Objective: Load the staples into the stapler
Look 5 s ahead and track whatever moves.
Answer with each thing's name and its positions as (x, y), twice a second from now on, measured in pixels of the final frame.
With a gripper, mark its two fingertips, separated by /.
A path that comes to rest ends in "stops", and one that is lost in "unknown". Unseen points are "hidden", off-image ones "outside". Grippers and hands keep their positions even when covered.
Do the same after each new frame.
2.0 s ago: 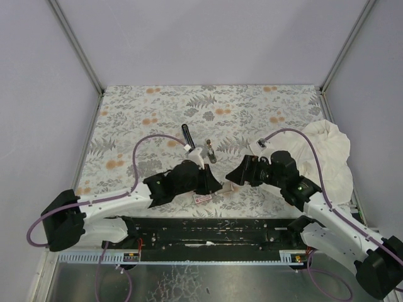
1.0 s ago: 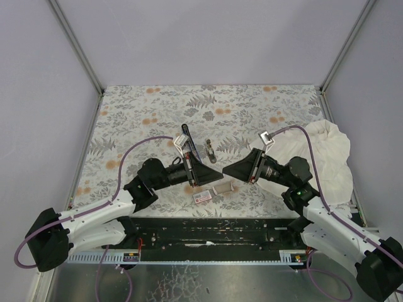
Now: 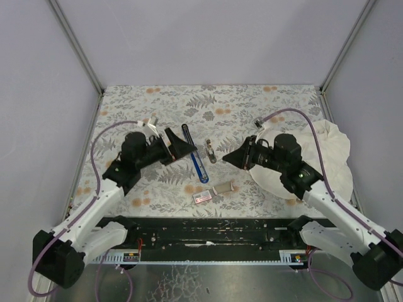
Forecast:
robot's left gripper: (187, 154)/(198, 148) (149, 130)/(170, 127) (140, 130)/(163, 127) (139, 131)/(162, 127) (139, 131)/(161, 128) (139, 132)/(161, 128) (138, 132)/(160, 127) (140, 133)/(162, 129) (143, 134)/(165, 131) (144, 134)/(165, 131) (163, 137)/(181, 134)
robot's right gripper: (224, 157)/(225, 156) (218, 154)/(221, 153) (211, 150)/(214, 149) (210, 150)/(212, 150) (210, 151)/(212, 150) (211, 153)/(214, 153) (211, 154)/(214, 153) (208, 151)/(215, 148) (212, 153)/(214, 153) (212, 155)/(214, 155) (221, 157)/(227, 156)

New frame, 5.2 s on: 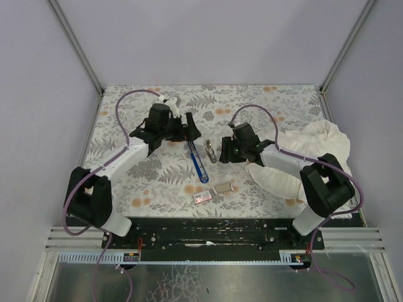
robot's left gripper: (182, 133)/(199, 133) (197, 128)/(213, 126) (204, 134)/(218, 133) (204, 140)/(217, 139) (205, 132)/(218, 132) (207, 132)/(219, 132) (206, 133)/(218, 133) (205, 132)/(218, 134) (205, 132)/(218, 133) (208, 132)/(221, 131) (202, 132)/(216, 132)
robot's right gripper: (220, 160)/(230, 159) (214, 164)/(219, 165) (212, 160)/(215, 161) (211, 159)/(214, 159) (211, 159)/(214, 159) (212, 159)/(214, 160) (212, 160)/(214, 160) (212, 160)/(214, 160) (212, 160)/(214, 160) (212, 160)/(214, 160) (211, 160)/(219, 160)

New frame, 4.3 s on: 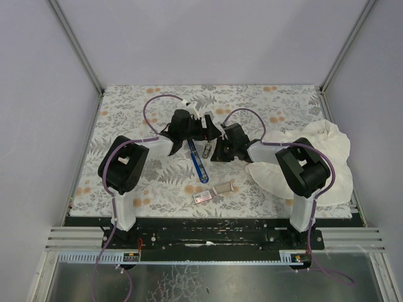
blue stapler: (196, 155) (196, 155) (196, 155) (196, 155) (196, 156) (194, 161) (193, 164) (193, 166) (194, 167) (196, 166) (199, 166)
robot's left gripper: (208, 132)/(220, 132) (207, 132)/(220, 131) (179, 128)/(194, 124) (157, 137)/(170, 127) (156, 142)/(168, 131) (163, 144)/(173, 133) (166, 140)/(173, 131) (168, 140)/(172, 135) (170, 141)/(173, 138) (173, 138)/(178, 137) (178, 141)/(185, 141)
robot's right gripper: (212, 160)/(214, 160) (211, 160)/(214, 160) (207, 162)/(219, 159) (191, 158)/(203, 153) (188, 149)/(194, 147) (186, 156)/(189, 153) (183, 161)/(187, 158) (183, 162)/(186, 159) (180, 162)/(189, 155) (210, 152)/(222, 152) (215, 173)/(224, 175)

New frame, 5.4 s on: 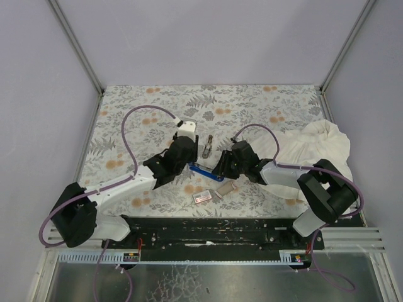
blue stapler: (203, 169) (207, 171) (208, 173) (209, 174) (208, 174) (207, 171) (208, 170) (208, 170) (211, 172) (210, 174) (211, 178)
robot's left gripper: (190, 146)/(197, 147) (205, 156)/(218, 162) (204, 146)/(220, 158) (209, 161)/(218, 177) (209, 165)/(215, 174) (199, 164)/(208, 173) (192, 174)/(199, 179) (196, 179)/(200, 181) (203, 182)/(207, 183) (203, 185)/(207, 186) (203, 190)/(207, 191)
robot's right gripper: (213, 173)/(219, 174) (213, 173)/(219, 174) (226, 170)/(239, 170) (230, 169)/(245, 168) (230, 169)/(245, 168) (233, 168)/(248, 167) (232, 171)/(248, 171) (227, 169)/(240, 176) (214, 167)/(225, 177) (208, 167)/(218, 177) (207, 164)/(217, 175)

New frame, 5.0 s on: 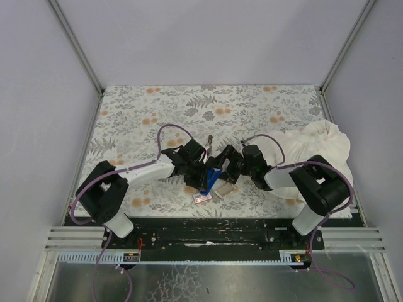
blue stapler: (211, 178) (210, 180) (197, 169) (176, 160) (149, 149) stops
small metallic brown stapler: (208, 147) (208, 147) (208, 147) (208, 147) (208, 147) (208, 147) hidden hidden (218, 176) stops
robot's left gripper: (203, 189)/(207, 190) (202, 192)/(206, 193) (196, 183)/(201, 183) (145, 162)/(149, 161) (145, 156)/(163, 155) (192, 149)/(208, 152) (203, 154)/(207, 156) (212, 170)/(214, 174) (212, 175)/(214, 179) stops
robot's right gripper: (207, 164)/(217, 175) (209, 168)/(213, 173) (210, 159)/(221, 168) (226, 151)/(241, 157) (231, 158)/(248, 163) (239, 158)/(257, 163) (239, 160)/(257, 164) (237, 163)/(255, 167) (235, 160)/(243, 164) (226, 162)/(228, 163) (218, 170)/(219, 171)

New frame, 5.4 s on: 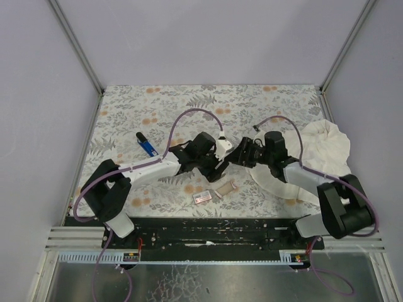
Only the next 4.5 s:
robot's left gripper: (211, 165)/(220, 176) (206, 167)/(218, 173) (210, 172)/(222, 179) (214, 176)/(217, 178) (214, 174)/(217, 175) (212, 175)/(216, 176) (207, 172)/(214, 175) (202, 171)/(212, 174) (199, 168)/(214, 173) (204, 178)/(216, 180)
robot's right gripper: (225, 159)/(232, 161) (228, 164)/(239, 167) (228, 167)/(239, 170) (224, 167)/(236, 174) (217, 169)/(228, 179) (216, 170)/(226, 180) (214, 168)/(223, 179) (213, 168)/(220, 178) (216, 167)/(226, 174) (220, 161)/(233, 161)

